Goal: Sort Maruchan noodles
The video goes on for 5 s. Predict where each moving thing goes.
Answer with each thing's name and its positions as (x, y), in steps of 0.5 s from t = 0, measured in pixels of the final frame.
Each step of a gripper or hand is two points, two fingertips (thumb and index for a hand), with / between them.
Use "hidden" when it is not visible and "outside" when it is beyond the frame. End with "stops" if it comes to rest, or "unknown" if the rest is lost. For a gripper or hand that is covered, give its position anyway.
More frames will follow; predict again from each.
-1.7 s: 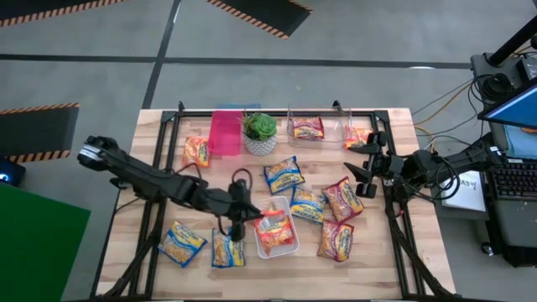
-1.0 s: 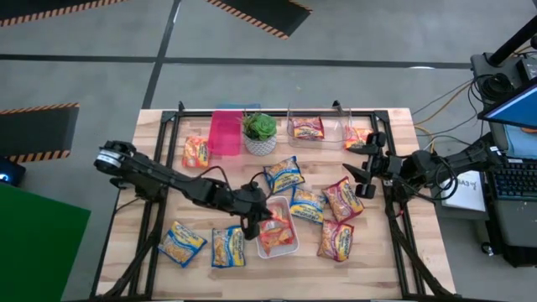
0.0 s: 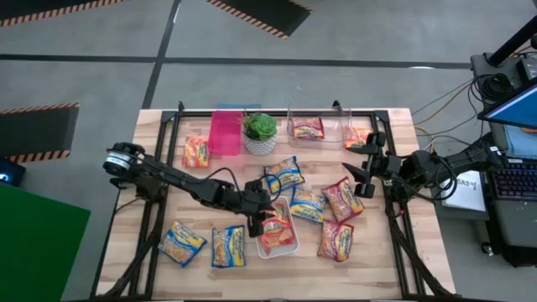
dark red noodle packet: (343, 200) (343, 200) (343, 200) (343, 200) (343, 200) (343, 200) (343, 200) (342, 201) (337, 199) (329, 191) (321, 163)
robot's left gripper: (274, 210)/(275, 214) (273, 207)/(273, 211) (258, 192)/(258, 197) (241, 178)/(241, 183) (233, 159)/(234, 163) stops
robot's right gripper: (343, 162)/(346, 149) (343, 161)/(346, 148) (340, 153)/(344, 141) (320, 163)/(324, 155) (327, 169)/(334, 166) (342, 188)/(351, 184) (352, 189)/(360, 185) (347, 195)/(354, 190) (340, 197)/(342, 195) (328, 186)/(328, 186) (317, 159)/(317, 159)

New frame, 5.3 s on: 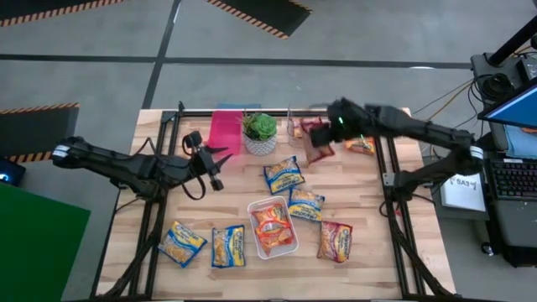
dark red noodle packet: (316, 141) (333, 116) (334, 120) (336, 125) stops
robot's left gripper: (230, 147)/(232, 152) (226, 146)/(228, 151) (224, 146)/(226, 151) (224, 146)/(226, 151) (224, 147)/(226, 151) (224, 147)/(226, 151) (224, 147)/(227, 151) (225, 149)/(228, 153) (238, 170)/(239, 174) stops
robot's right gripper: (318, 133)/(318, 133) (333, 104)/(333, 104) (336, 111)/(337, 111) (340, 115)/(341, 115) (336, 121)/(340, 119) (335, 111)/(343, 108) (301, 142)/(306, 137) (302, 182)/(306, 177) (311, 186)/(316, 182) (309, 186)/(317, 179) (309, 177)/(317, 171)

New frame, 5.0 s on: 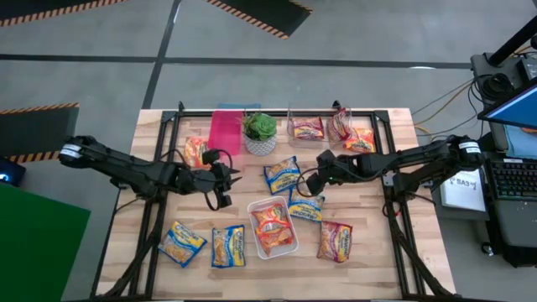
blue noodle packet: (228, 247) (228, 247) (228, 247) (228, 247) (228, 247) (228, 247) (228, 247) (229, 246) (223, 236) (222, 167) (210, 128)
robot's left gripper: (240, 172)/(241, 176) (240, 172)/(241, 176) (239, 198)/(239, 203) (235, 215)/(234, 228) (231, 224)/(231, 235) (231, 224)/(231, 235) (231, 227)/(231, 237) (230, 233)/(230, 235) (227, 222)/(227, 223) (221, 162)/(221, 162) (210, 125)/(210, 125)
robot's right gripper: (309, 177)/(317, 171) (309, 176)/(318, 168) (302, 163)/(308, 152) (308, 162)/(312, 150) (314, 161)/(318, 148) (317, 166)/(318, 153) stops

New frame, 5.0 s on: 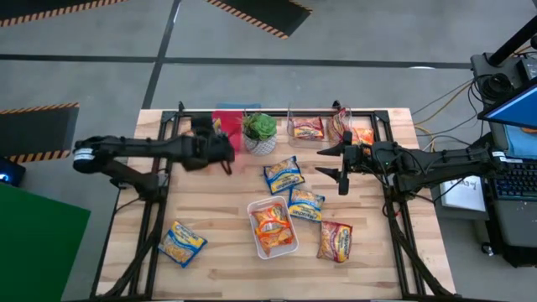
blue noodle packet: (210, 128) (216, 117) (223, 111) (228, 117) (228, 121) stops
human hand: outside outside (173, 299)/(180, 287) (181, 295)/(190, 276) (181, 294)/(190, 273) outside outside outside outside outside outside
robot's left gripper: (210, 125)/(210, 125) (220, 104)/(220, 104) (223, 106)/(223, 107) (228, 107)/(228, 109) (225, 103)/(225, 108) (224, 99)/(225, 106) (240, 127)/(243, 134) (249, 163)/(250, 171) (250, 167)/(251, 174) (251, 166)/(251, 173) (254, 160)/(255, 167)
robot's right gripper: (316, 167)/(317, 153) (316, 167)/(317, 153) (314, 168)/(315, 155) (313, 168)/(314, 155) (313, 168)/(314, 155) (308, 170)/(311, 159) (298, 176)/(304, 170) (298, 167)/(305, 164) (288, 169)/(296, 166) (287, 170)/(293, 168) (281, 163)/(281, 163)

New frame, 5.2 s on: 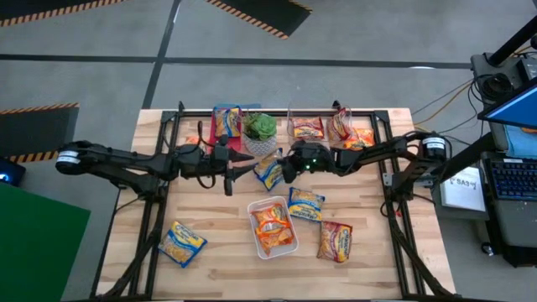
blue noodle packet: (270, 169) (268, 168) (263, 174) (260, 174) (260, 174) (259, 171) (232, 133) (220, 121) (219, 120) (224, 123) (225, 126)
robot's left gripper: (254, 158)/(255, 165) (252, 155)/(254, 163) (251, 154)/(253, 172) (253, 160)/(255, 177) (258, 168)/(260, 179) (257, 171)/(257, 174) (228, 139)/(229, 141) (211, 121)/(212, 123) (217, 126)/(217, 128) (223, 129)/(222, 131) (222, 121)/(221, 127)
robot's right gripper: (277, 159)/(278, 159) (274, 159)/(274, 158) (269, 166)/(269, 165) (266, 168)/(266, 167) (266, 168)/(266, 167) (268, 172)/(269, 162) (284, 160)/(288, 145) stops

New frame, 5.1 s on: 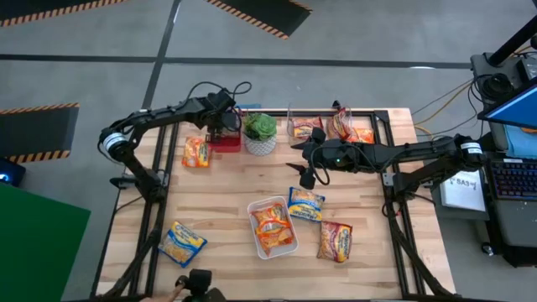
orange noodle packet: (196, 152) (196, 152) (196, 153) (196, 154) (196, 154) hidden hidden (240, 172) (242, 174) (244, 177) (251, 187)
human hand: (175, 299)/(183, 284) (170, 300)/(176, 294) outside outside outside outside outside outside outside outside outside
robot's left gripper: (219, 118)/(218, 125) (216, 114)/(217, 123) (204, 137)/(211, 143) (199, 158)/(207, 162) (199, 160)/(206, 164) (200, 171)/(201, 171) (215, 179)/(215, 179) (236, 177)/(236, 177) (238, 179)/(238, 179) (242, 178)/(242, 178) (241, 171)/(241, 178)
robot's right gripper: (287, 163)/(291, 148) (287, 163)/(291, 148) (286, 164)/(291, 149) (287, 169)/(290, 155) (287, 171)/(290, 157) (287, 171)/(290, 157) (284, 174)/(287, 159) (263, 182)/(262, 166) (252, 181)/(249, 166) (249, 178)/(246, 169) (256, 182)/(255, 181)

